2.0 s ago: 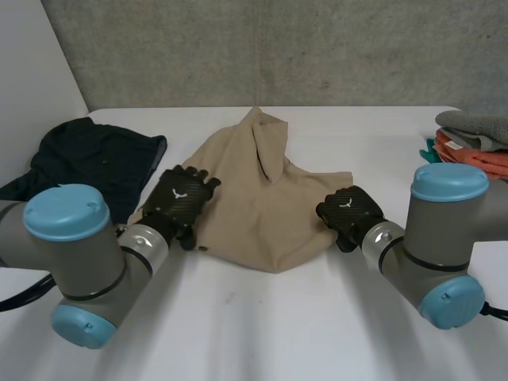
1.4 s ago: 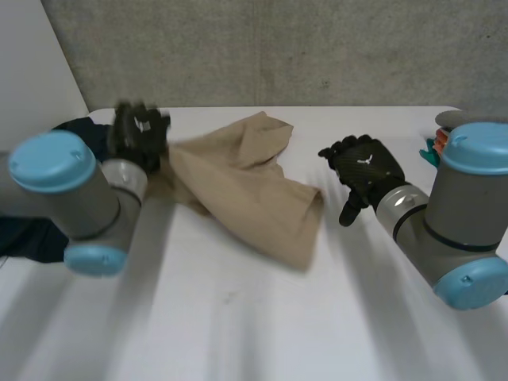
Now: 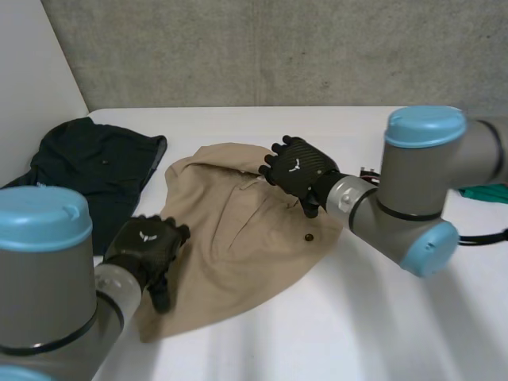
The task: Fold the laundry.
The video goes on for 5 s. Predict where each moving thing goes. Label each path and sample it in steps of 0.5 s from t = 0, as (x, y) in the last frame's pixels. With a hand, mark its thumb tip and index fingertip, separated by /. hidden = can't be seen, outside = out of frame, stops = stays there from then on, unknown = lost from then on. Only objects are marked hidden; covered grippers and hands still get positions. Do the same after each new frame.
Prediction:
tan shorts: (235, 236) (240, 233) (240, 233) (240, 234) (237, 237) (238, 247) (254, 244) (264, 180) (258, 99) (258, 183) (258, 202)
left robot hand: (163, 310)/(187, 231) (157, 309)/(179, 234) (158, 311)/(182, 236) (161, 315)/(186, 238) (167, 320)/(191, 254) (176, 329)/(195, 283) (176, 307)/(196, 262) (160, 182)/(177, 144) (150, 50)/(159, 32) (181, 183)/(192, 150) (156, 242)/(179, 177)
right robot hand: (311, 215)/(261, 170) (338, 221)/(310, 197) (326, 213)/(305, 194) (304, 201)/(285, 183) (295, 197)/(278, 179) (306, 204)/(290, 185) (321, 222)/(290, 186) (331, 169)/(292, 125) (325, 53)/(313, 35) (317, 198)/(295, 152) (335, 229)/(303, 170)

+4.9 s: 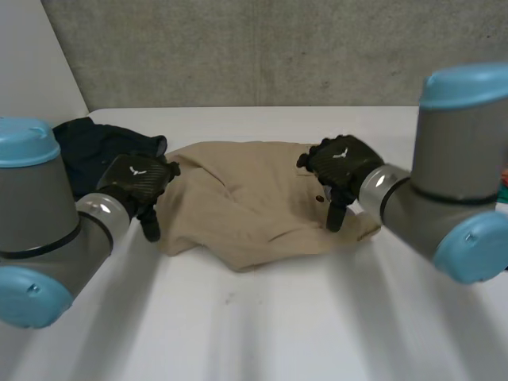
tan shorts: (259, 202) (255, 202) (244, 179) (248, 154) (262, 107) (259, 97) (265, 192) (265, 193) (264, 192) (275, 266) (290, 219)
left robot hand: (153, 239)/(177, 171) (167, 255)/(187, 201) (164, 203)/(180, 162) (159, 96)/(172, 65) (170, 47)/(182, 29) (170, 99)/(188, 73) (177, 244)/(204, 191) (172, 271)/(190, 220) (188, 243)/(199, 225) (171, 339)/(206, 319) (224, 179)/(245, 160)
right robot hand: (333, 229)/(299, 164) (341, 229)/(316, 191) (360, 192)/(342, 168) (374, 123)/(359, 98) (359, 82)/(349, 57) (358, 124)/(343, 92) (359, 233)/(337, 197) (353, 237)/(340, 218) (360, 224)/(348, 207) (408, 299)/(373, 275) (374, 207)/(356, 177)

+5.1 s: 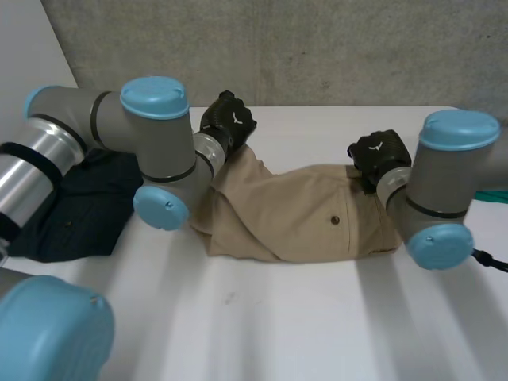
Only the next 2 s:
tan shorts: (294, 210) (279, 192) (283, 206) (281, 207) (279, 208)
left robot hand: (235, 147)/(253, 128) (206, 146)/(221, 125) (172, 155)/(197, 97) (167, 193)/(187, 154) (164, 216)/(181, 188)
right robot hand: (367, 188)/(352, 158) (361, 173)/(356, 142) (370, 167)/(367, 110) (367, 210)/(357, 151) (365, 235)/(351, 175)

